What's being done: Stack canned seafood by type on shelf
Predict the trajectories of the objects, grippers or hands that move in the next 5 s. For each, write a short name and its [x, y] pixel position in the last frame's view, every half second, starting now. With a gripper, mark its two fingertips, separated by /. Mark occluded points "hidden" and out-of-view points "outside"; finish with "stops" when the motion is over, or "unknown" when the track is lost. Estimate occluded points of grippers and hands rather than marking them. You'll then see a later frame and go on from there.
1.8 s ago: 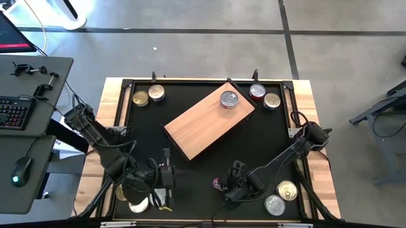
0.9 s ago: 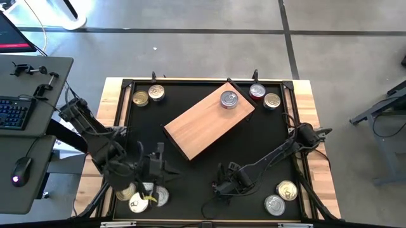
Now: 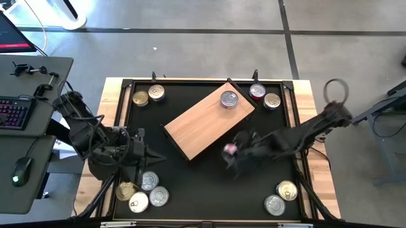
red-labelled silver can: [230, 151] [229, 131] [229, 112] [228, 92] [226, 94] [225, 95] [224, 96] [225, 96] stops
left gripper: [167, 157]/[166, 159] [174, 148]/[173, 150] [180, 138]/[180, 140] [187, 129]/[187, 131] stops
right gripper: [229, 143]/[228, 159] [229, 124]/[228, 140] [229, 104]/[227, 120] [230, 85]/[226, 101] [229, 86]/[225, 102] [228, 87]/[225, 103] [228, 88]/[225, 104] [228, 88]/[225, 104] [228, 89]/[225, 103] [228, 90]/[225, 103] [230, 91]/[228, 103]

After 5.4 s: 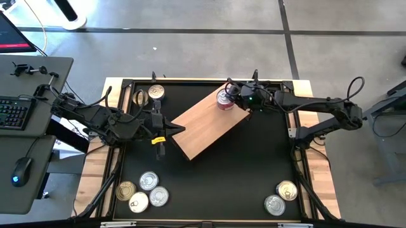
right gripper: [229, 91]/[228, 103] [229, 91]/[229, 103] [230, 90]/[230, 103] [236, 92]/[235, 104] [249, 105]/[248, 115] [263, 117]/[261, 127] [265, 122]/[263, 130] [265, 98]/[265, 109] [256, 80]/[265, 90] [253, 85]/[265, 91] [251, 91]/[266, 94]

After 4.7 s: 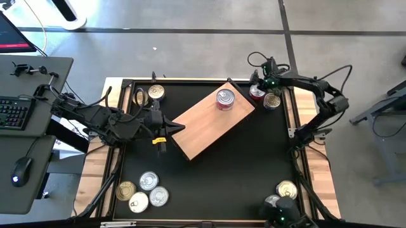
red-labelled silver can: [225, 98] [225, 98] [225, 98] [225, 98] [225, 98] [225, 98] [225, 99] [223, 103] [221, 107] [219, 110] [219, 110]
red-labelled silver can: [257, 92] [257, 95] [260, 100] [264, 104] [268, 112] [271, 119] [273, 125] [270, 127] [267, 129] [265, 131] [266, 133]
red-labelled silver can: [225, 103] [225, 103] [225, 103] [225, 103] [225, 103] [225, 103] [225, 103] [223, 107] [221, 111] [219, 114] [219, 114]
gold-lidded can: [271, 101] [272, 102] [275, 106] [278, 112] [280, 122] [281, 131] [282, 138] stops
wooden shelf: [209, 121] [209, 121] [209, 121] [209, 121] [209, 121] [209, 121] [209, 122] [206, 125] [203, 127] stops
right gripper: [252, 87]/[266, 92] [251, 93]/[266, 96] [252, 98]/[268, 100] [256, 103]/[272, 103] [259, 110]/[276, 110] [263, 117]/[279, 117] [266, 122]/[280, 124] [264, 122]/[274, 129] [263, 123]/[268, 134] [262, 124]/[263, 139] [263, 125]/[265, 141]

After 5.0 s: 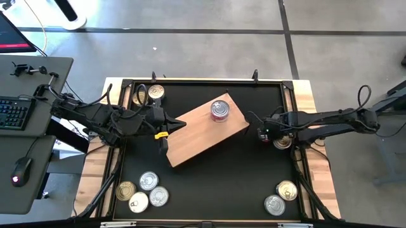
red-labelled silver can: [266, 133] [266, 133] [265, 133] [265, 133] [259, 138] [250, 156] [240, 173] [234, 182] [230, 184] stops
left gripper: [187, 123]/[187, 125] [187, 123]/[187, 125] [187, 123]/[187, 125] [187, 122]/[187, 124] [187, 122]/[187, 124] [194, 143]/[192, 148] [201, 163]/[197, 172] [210, 174]/[204, 186] [218, 178]/[212, 193] [229, 179]/[221, 195] [230, 178]/[223, 195]
right gripper: [263, 125]/[265, 141] [262, 126]/[265, 141] [261, 126]/[266, 141] [261, 127]/[267, 141] [254, 132]/[261, 146] [246, 149]/[251, 164] [239, 166]/[241, 182] [238, 175]/[238, 191] [242, 178]/[241, 194] [241, 179]/[239, 194] [234, 177]/[234, 193]

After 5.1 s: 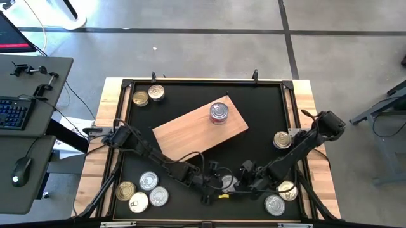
red-labelled silver can: [229, 184] [227, 185] [225, 186] [227, 187] [230, 187] [231, 187] [230, 187] [228, 186] [217, 170] [217, 124] [216, 106]
left gripper: [230, 178]/[223, 195] [229, 178]/[222, 195] [228, 178]/[222, 195] [224, 177]/[218, 193] [219, 178]/[214, 192] [209, 182]/[207, 188] [204, 178]/[204, 181] [197, 175]/[197, 178] [177, 172]/[176, 175] [173, 189]/[173, 192] [170, 198]/[169, 201]
right gripper: [233, 177]/[233, 193] [232, 177]/[232, 193] [232, 178]/[230, 193] [230, 179]/[232, 194] [228, 180]/[233, 194] [227, 180]/[233, 194] [227, 181]/[232, 194] [225, 179]/[230, 193] [216, 162]/[216, 179] [217, 116]/[216, 132] [217, 97]/[215, 114]

